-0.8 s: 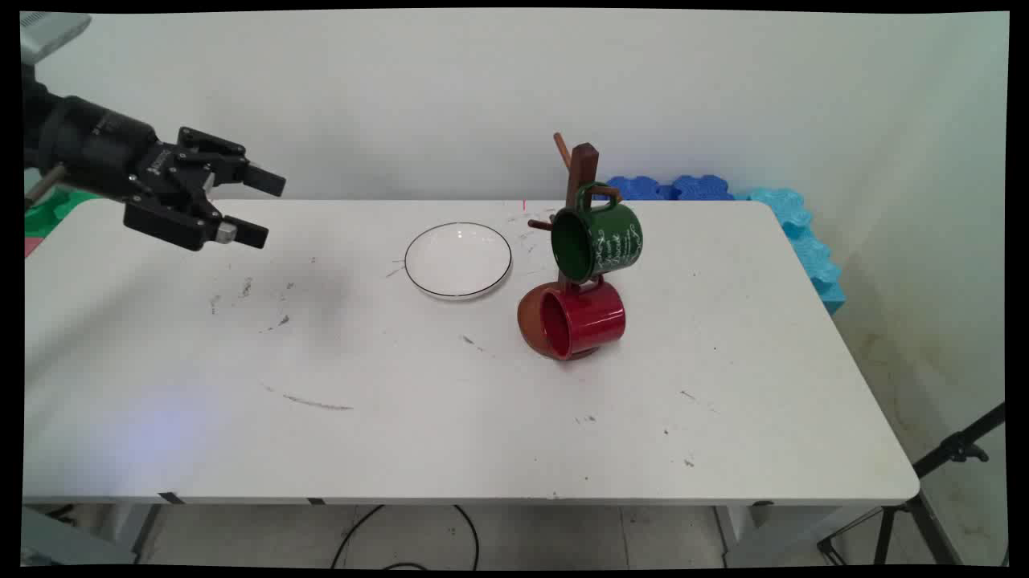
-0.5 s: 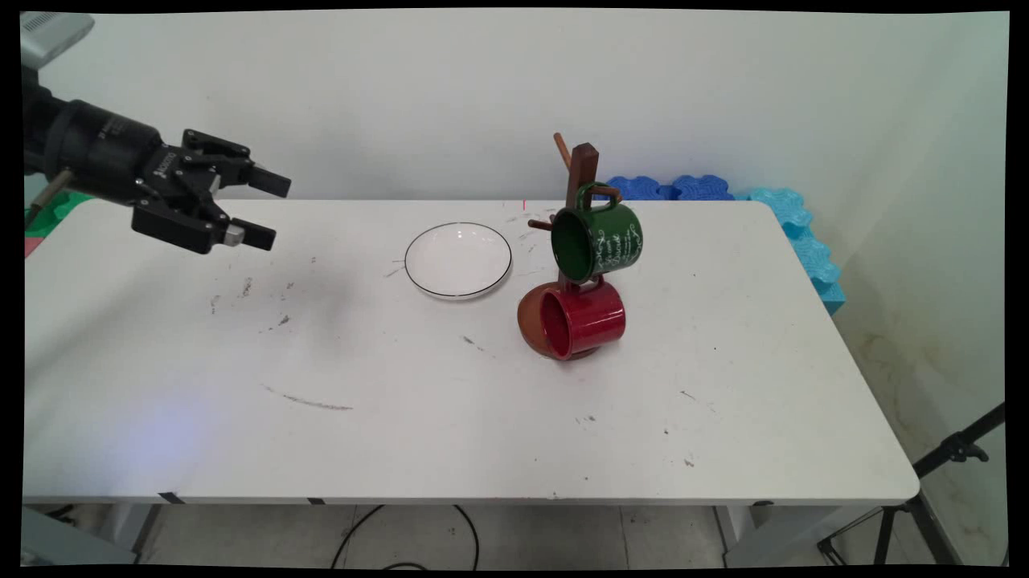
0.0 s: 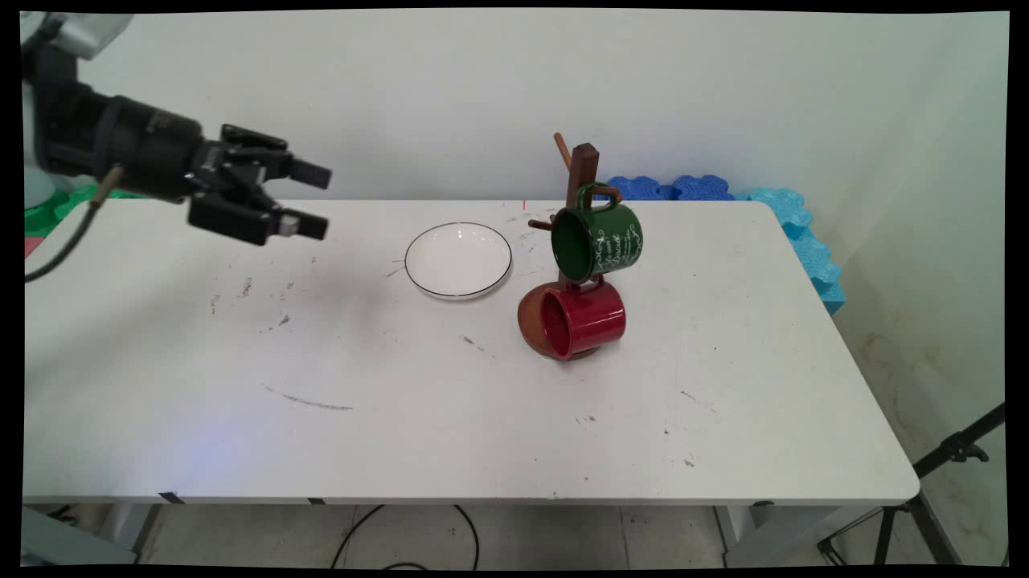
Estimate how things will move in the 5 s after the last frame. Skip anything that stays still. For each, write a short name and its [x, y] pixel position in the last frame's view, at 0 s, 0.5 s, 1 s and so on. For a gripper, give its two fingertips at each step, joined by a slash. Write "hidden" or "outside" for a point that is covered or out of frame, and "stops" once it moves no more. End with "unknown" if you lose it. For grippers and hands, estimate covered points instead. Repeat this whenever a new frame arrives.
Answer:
green patterned mug: [597, 239] [597, 239] [597, 239] [597, 239] [597, 239] [597, 239] [597, 239] [605, 238] [623, 236] [639, 240] [602, 244]
black robot gripper: [326, 228]/[330, 178] [424, 213]/[408, 169] [534, 226]/[498, 187] [594, 258]/[552, 219] [615, 270]/[573, 232] [636, 270]/[594, 232] [639, 266]/[605, 234] [634, 262]/[620, 248] [649, 261]/[640, 251] [666, 267]/[657, 256] [626, 277]/[620, 264]

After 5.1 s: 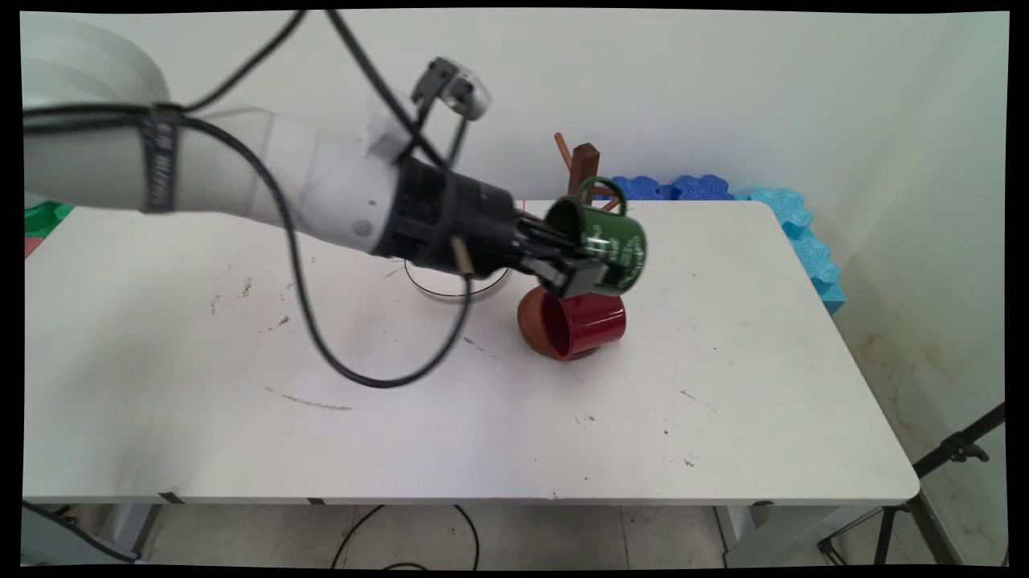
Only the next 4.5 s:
green patterned mug: [597, 244] [532, 239] [468, 234] [445, 252] [423, 269] [407, 287] [417, 300] [430, 309] [438, 316] [443, 322]
black robot gripper: [621, 278]/[614, 265] [541, 272]/[536, 261] [461, 267]/[458, 257] [440, 283]/[438, 274] [418, 300]/[417, 290] [402, 317]/[402, 308] [410, 328]/[412, 319] [423, 337]/[425, 327] [433, 343]/[435, 334] [438, 350]/[440, 339]

